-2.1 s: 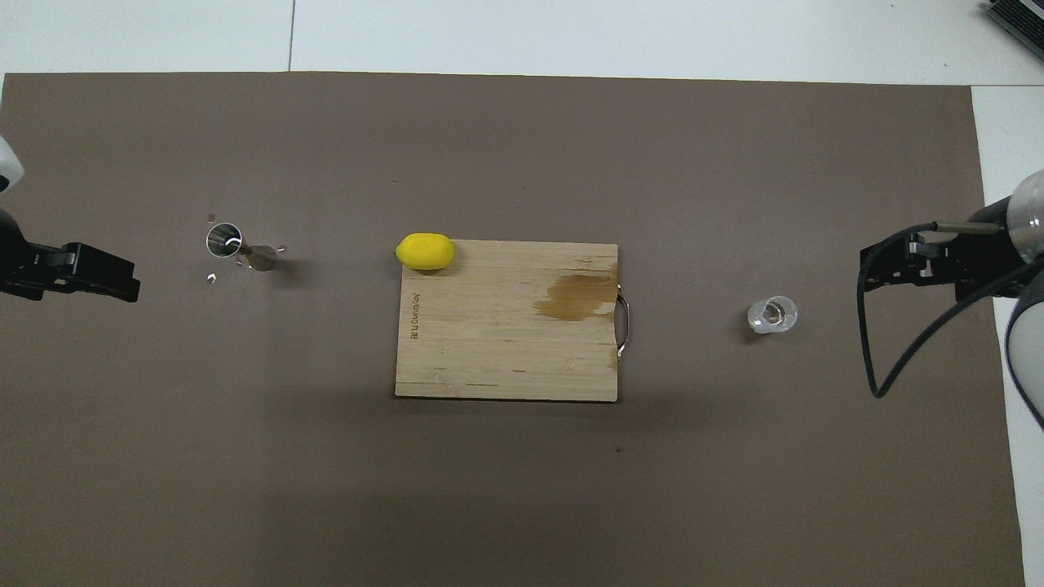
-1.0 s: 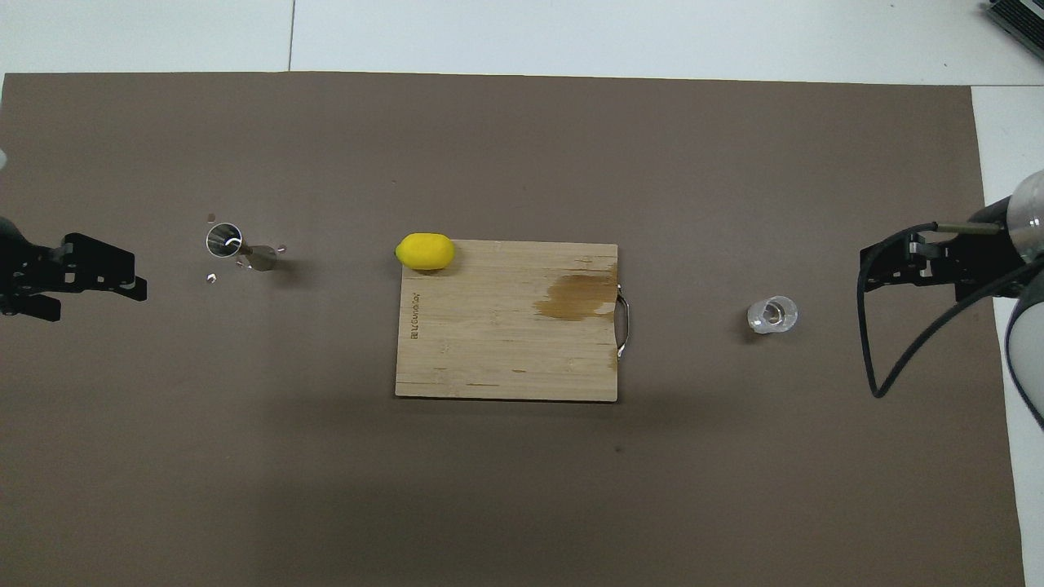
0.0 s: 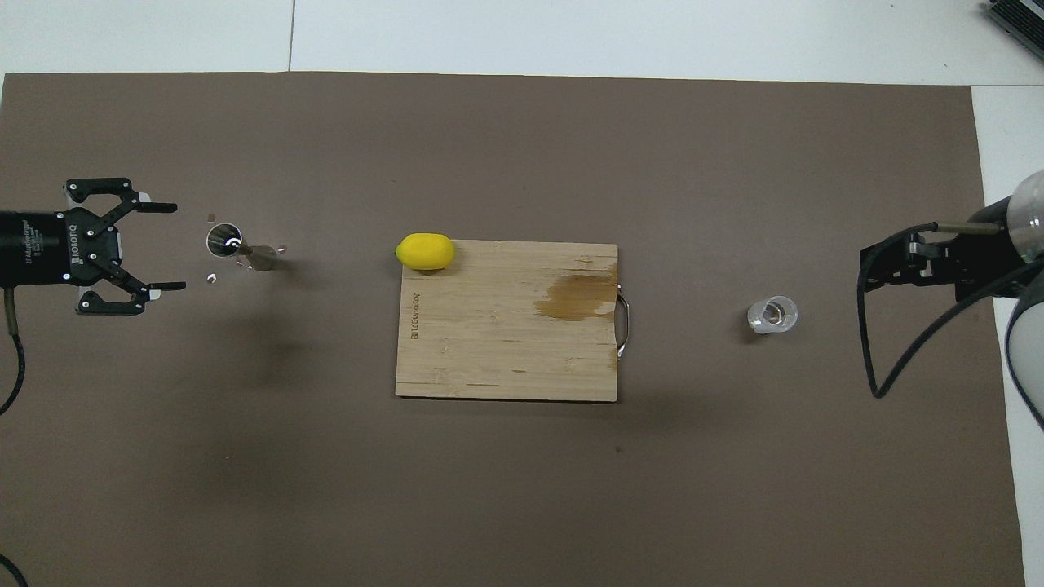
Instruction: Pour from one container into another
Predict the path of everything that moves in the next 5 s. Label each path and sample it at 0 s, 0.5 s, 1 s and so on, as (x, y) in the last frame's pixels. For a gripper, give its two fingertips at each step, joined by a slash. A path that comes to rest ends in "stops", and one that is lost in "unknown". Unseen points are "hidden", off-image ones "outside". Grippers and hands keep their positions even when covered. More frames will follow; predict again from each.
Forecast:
steel jigger: (235, 246) (235, 246) (235, 246) (235, 246) (235, 246) (235, 246) (235, 246) (237, 243) (240, 240) (294, 225) (420, 211)
robot's left gripper: (169, 209)/(179, 280) (178, 209)/(199, 266) (198, 210)/(219, 264) (209, 218)/(228, 271) (219, 221)/(237, 269) (219, 219)/(238, 265) (224, 215)/(243, 260) (224, 217)/(242, 260) (230, 220)/(242, 250) (290, 191)/(300, 222) (430, 179)/(444, 212)

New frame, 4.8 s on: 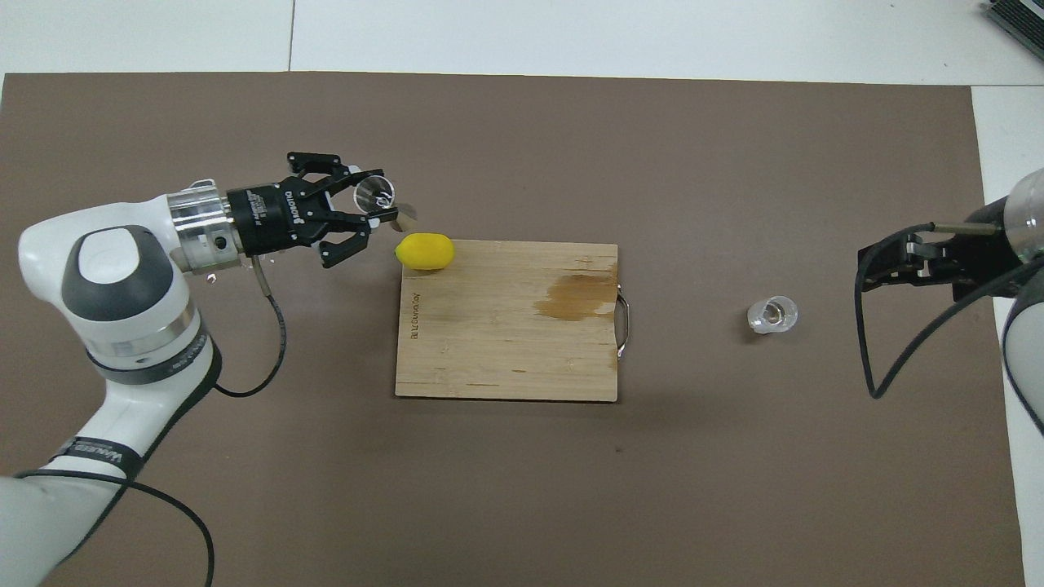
steel jigger: (382, 202) (499, 229) (537, 249) (576, 270) (589, 271) stops
robot's left gripper: (385, 174)/(398, 207) (500, 203)/(516, 236) (563, 246)/(579, 278) (581, 248)/(596, 279) (594, 250)/(609, 281) (590, 249)/(606, 279) (587, 249)/(604, 281) (580, 243)/(609, 298) (590, 229)/(619, 289) (525, 170)/(550, 237) (419, 129)/(436, 202)
robot's right gripper: (954, 290)/(864, 280) (954, 290)/(866, 269) (963, 303)/(887, 263) (942, 324)/(892, 269) (896, 321)/(870, 262) (844, 324)/(829, 269) (810, 332)/(799, 279) (795, 333)/(784, 281) (778, 338)/(764, 288) (771, 329)/(763, 300) (767, 312)/(760, 282)

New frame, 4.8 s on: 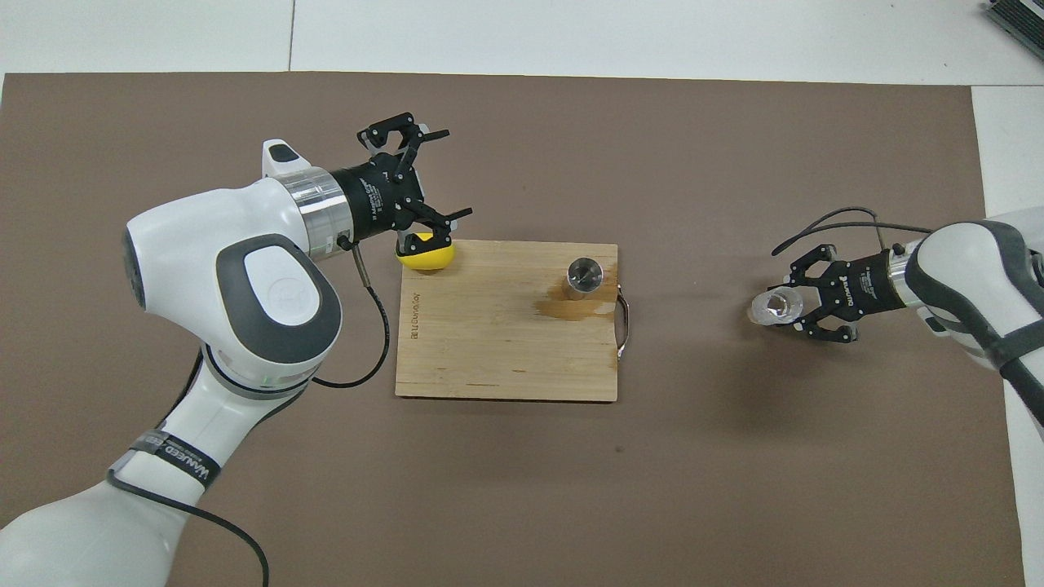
small clear glass: (775, 307) (743, 283) (685, 257) (655, 255) (626, 253) (618, 253) (617, 253) hidden hidden hidden (608, 254)
robot's left gripper: (443, 132)/(466, 204) (337, 133)/(339, 205) (257, 172)/(221, 229) (220, 238)/(150, 252) (151, 280)/(67, 285) (122, 296)/(31, 294) (128, 307)/(37, 304) stops
robot's right gripper: (775, 321)/(768, 292) (732, 292)/(728, 261) (686, 277)/(683, 244) (649, 269)/(646, 235) (636, 266)/(631, 231) (633, 265)/(624, 231) stops

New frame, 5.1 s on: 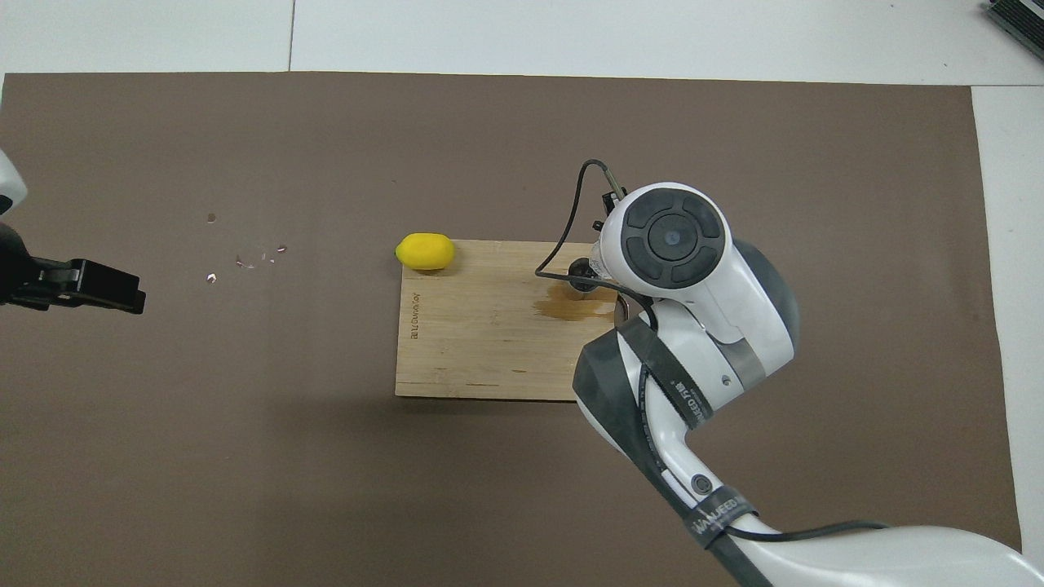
small clear glass: (608, 254) (626, 247) (686, 248) (741, 282) (765, 305) (765, 314) stops
robot's right gripper: (632, 262)/(620, 230) (641, 259)/(635, 225) (689, 265)/(688, 233) (747, 303)/(743, 273) (764, 321)/(759, 291) (764, 329)/(759, 300) (789, 342)/(783, 286) (831, 329)/(828, 269) (852, 324)/(830, 261) (805, 323)/(749, 284) (858, 297)/(785, 273)

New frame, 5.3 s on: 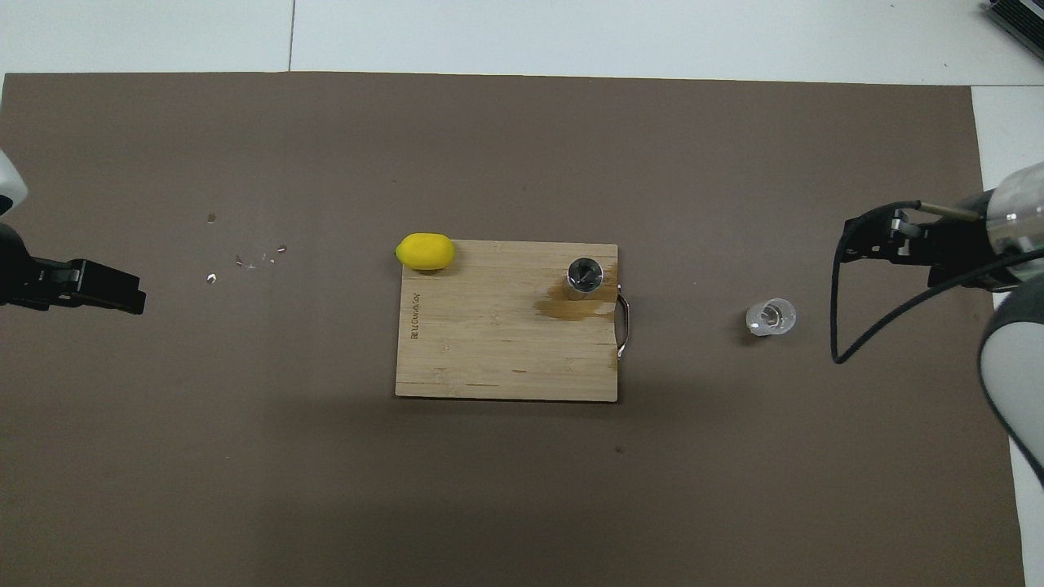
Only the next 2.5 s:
robot's right gripper: (927, 276)/(843, 252) (1003, 285)/(910, 266) (987, 285)/(895, 271) (983, 290)/(891, 279) (978, 290)/(887, 281) (967, 299)/(878, 288)

